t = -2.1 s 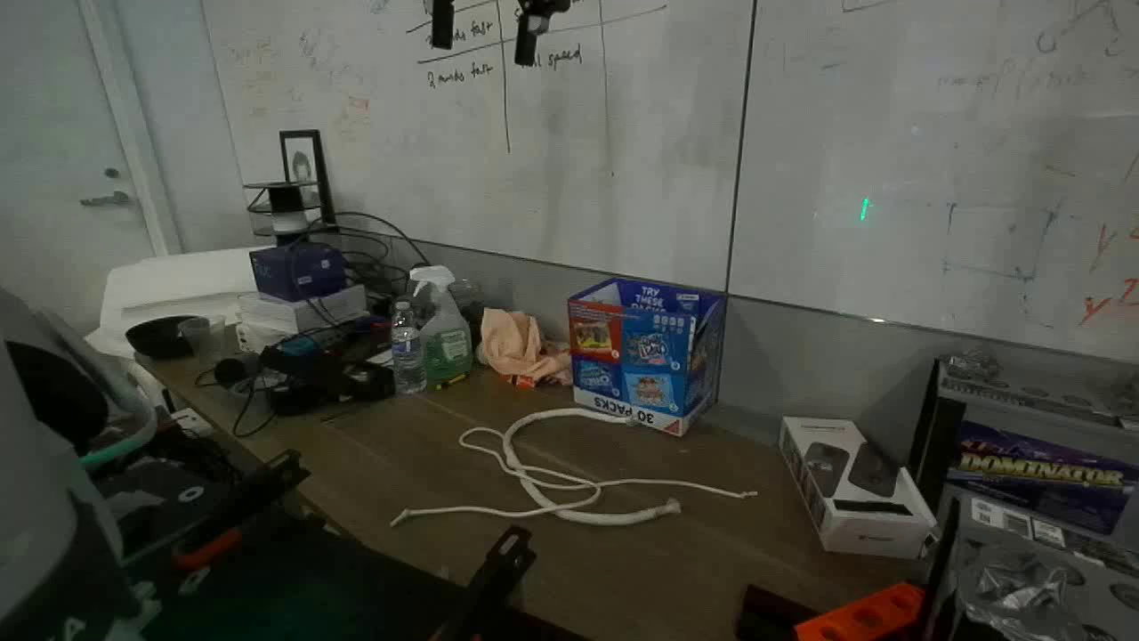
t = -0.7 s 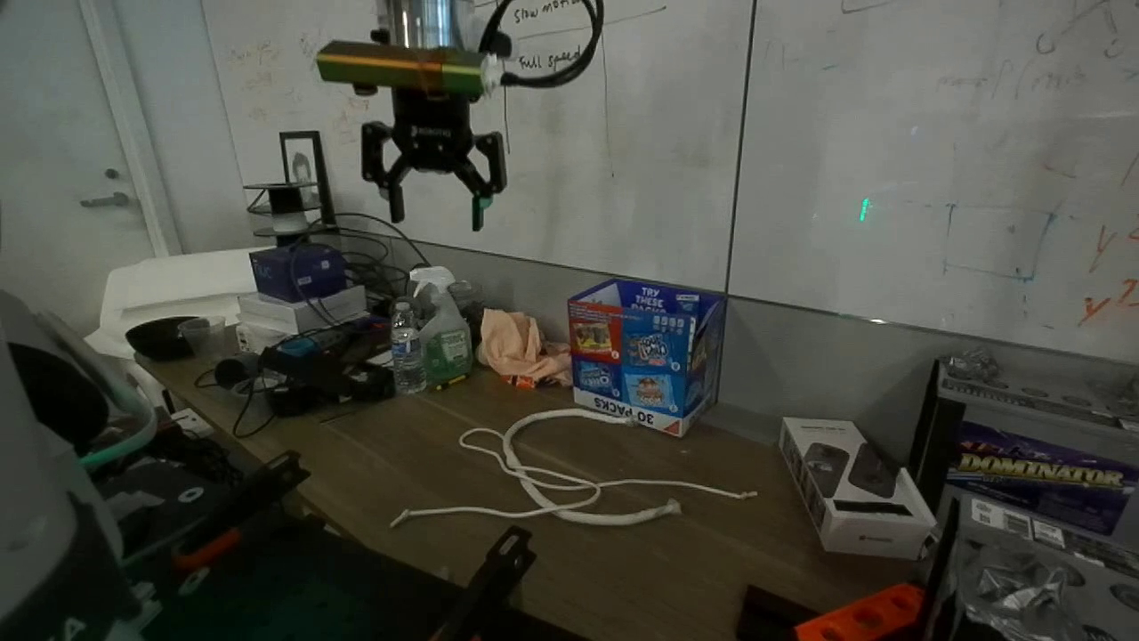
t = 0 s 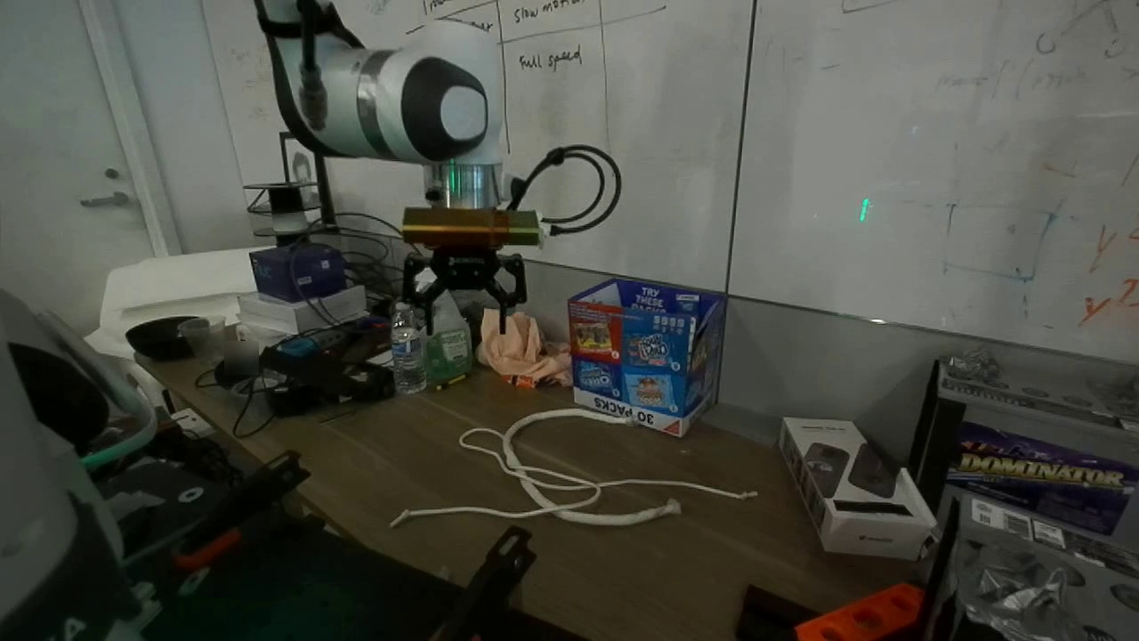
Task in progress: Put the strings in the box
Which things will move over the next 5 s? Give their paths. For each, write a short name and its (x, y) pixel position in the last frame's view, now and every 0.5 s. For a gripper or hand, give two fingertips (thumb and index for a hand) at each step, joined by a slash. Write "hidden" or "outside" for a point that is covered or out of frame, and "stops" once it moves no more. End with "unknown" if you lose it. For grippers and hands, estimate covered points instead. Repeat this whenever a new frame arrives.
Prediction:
thin white string: (555, 486) (555, 486) (555, 486) (555, 486) (555, 486) (555, 486) (555, 486) (555, 486) (557, 486) (562, 486) (557, 455)
thick white rope: (577, 468) (577, 468) (577, 468) (577, 468) (577, 468) (577, 468) (577, 468) (577, 468) (579, 468) (588, 469) (588, 431)
gripper: (500, 330)/(433, 333) (519, 385)/(460, 392) (532, 421)/(475, 430) (535, 453)/(480, 467) (530, 455)/(479, 473) (543, 457)/(495, 479) (544, 464)/(496, 488) (544, 466)/(495, 487) (535, 472)/(502, 484) (532, 477)/(525, 479) (544, 412)/(537, 413)

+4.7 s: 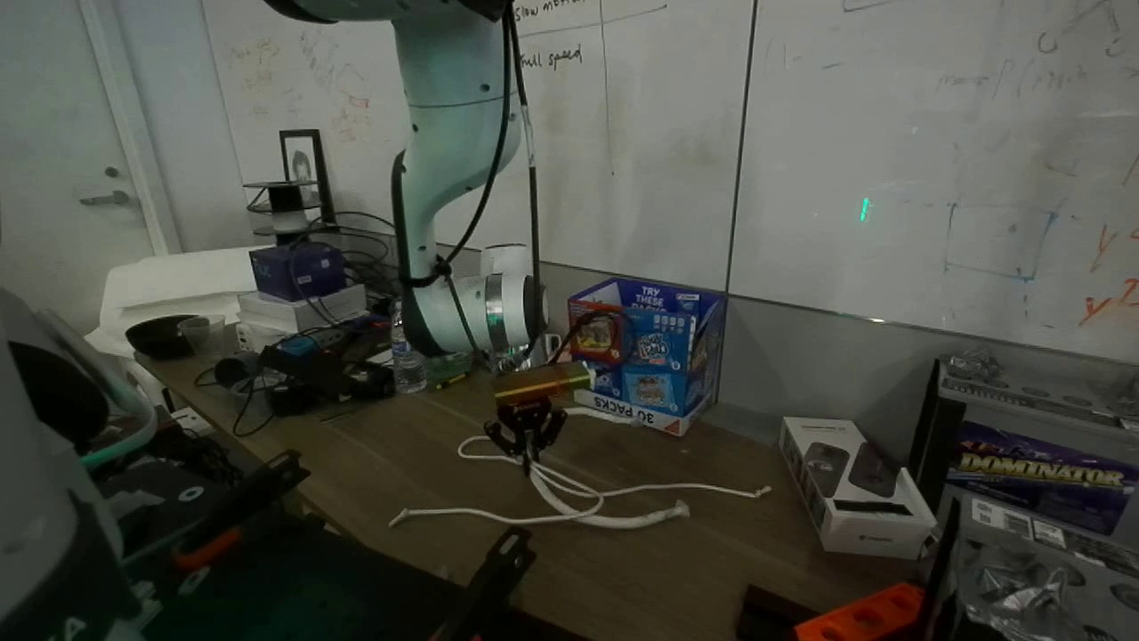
thin white string: (564, 486) (554, 439) (556, 330) (573, 218) (589, 180) (604, 187) (617, 212) (629, 239) (628, 268) (614, 300) (600, 333)
thick white rope: (593, 470) (586, 412) (569, 308) (587, 188) (610, 146) (634, 153) (653, 179) (673, 208) (674, 238) (660, 269) (646, 301)
gripper: (536, 473)/(529, 475) (547, 368)/(540, 369) (561, 238)/(554, 238) (579, 120)/(573, 120) (597, 79)/(592, 79) (623, 87)/(620, 86) (655, 95)/(654, 94) (669, 133)/(671, 131) (654, 169)/(657, 166) (637, 189)/(640, 186) (630, 200)/(634, 197)

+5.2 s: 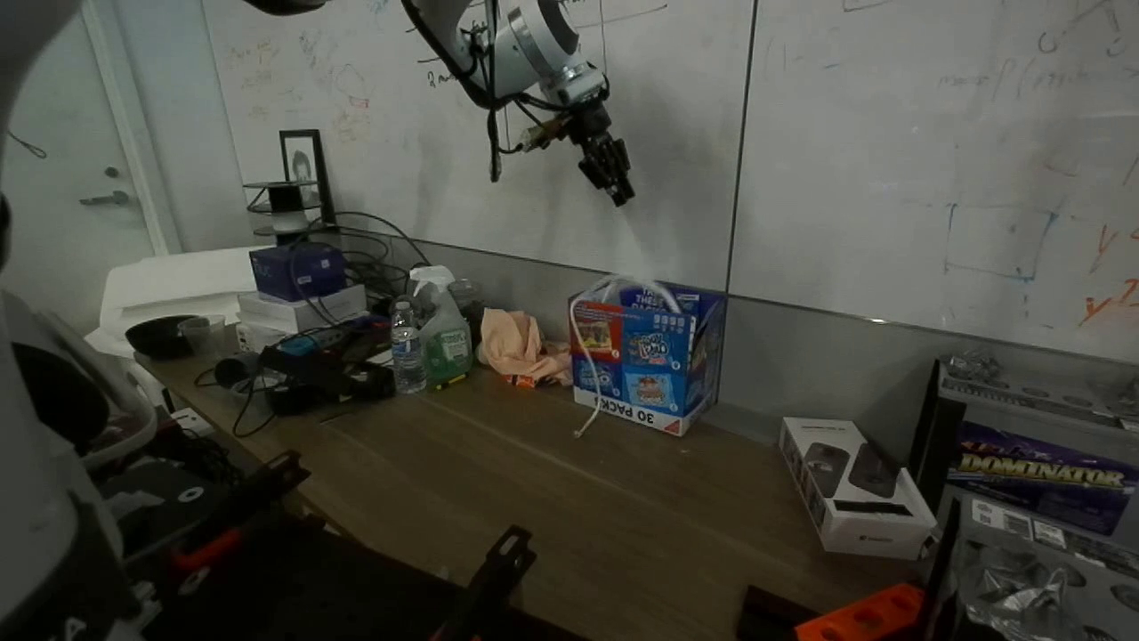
human hand: outside outside outside outside outside outside (12, 219)/(42, 217) (28, 231)/(71, 235) (38, 242)/(85, 249) (48, 253)/(100, 264) (50, 255)/(104, 269)
gripper: (624, 204)/(631, 198) (642, 187)/(645, 179) (652, 125)/(637, 128) (581, 162)/(556, 164) (548, 276)/(510, 273) (547, 366)/(496, 361) (551, 392)/(500, 387) (564, 404)/(516, 399) (583, 425)/(536, 420) (592, 444)/(545, 439) (595, 448)/(548, 443)

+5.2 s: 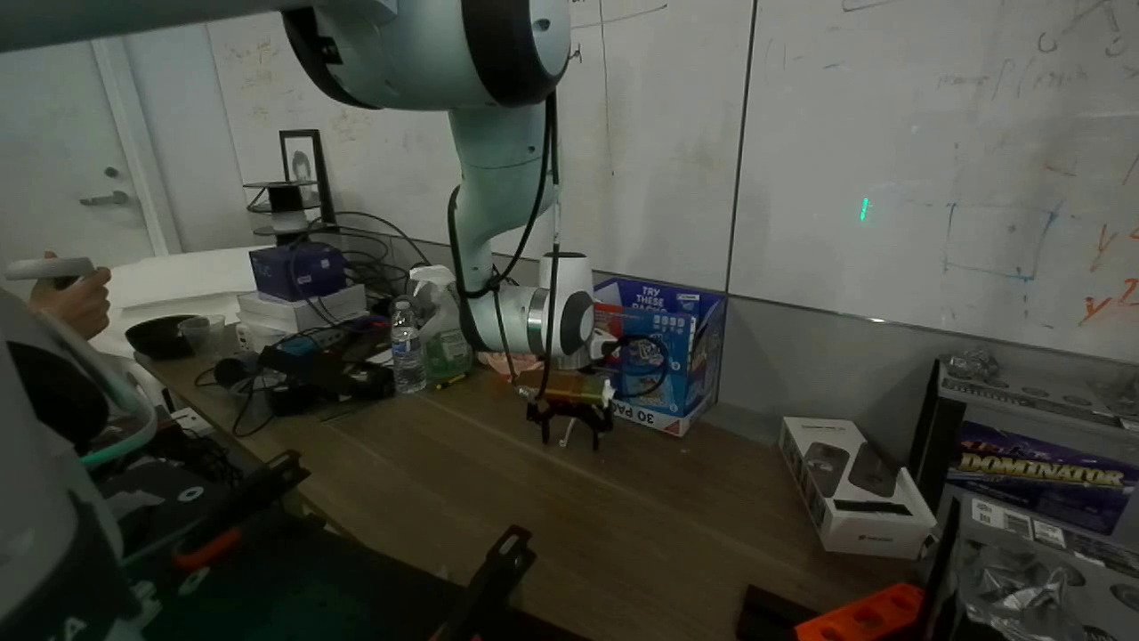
thin white string: (584, 358) (584, 358) (584, 358) (584, 360) (585, 348) (584, 309) (594, 278) (633, 268) hidden hidden hidden
gripper: (595, 447)/(548, 442) (596, 446)/(549, 441) (588, 448)/(558, 444) (575, 446)/(572, 446) (584, 414)/(582, 414) (586, 297)/(584, 297) (587, 182)/(585, 182) (616, 170)/(615, 171) (632, 230)/(630, 231) (639, 253)/(637, 253) (649, 257)/(627, 259)

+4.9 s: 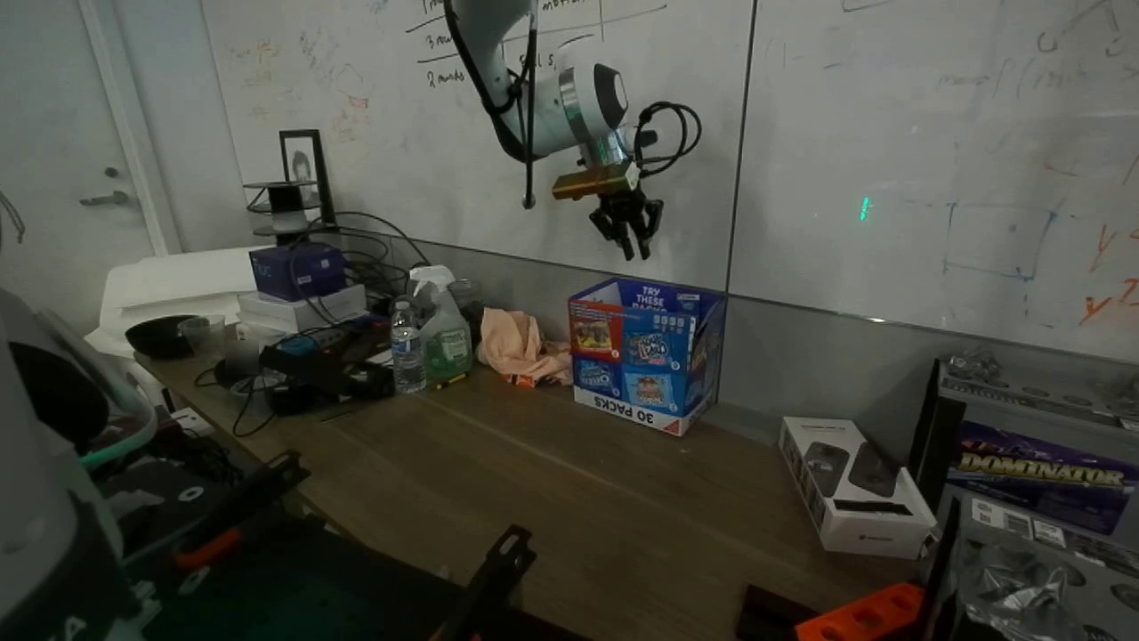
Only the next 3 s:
gripper: (647, 258)/(632, 259) (652, 230)/(611, 236) (652, 154)/(598, 167) (649, 102)/(582, 115) (586, 71)/(505, 83) (533, 45)/(443, 62) (533, 49)/(443, 66)

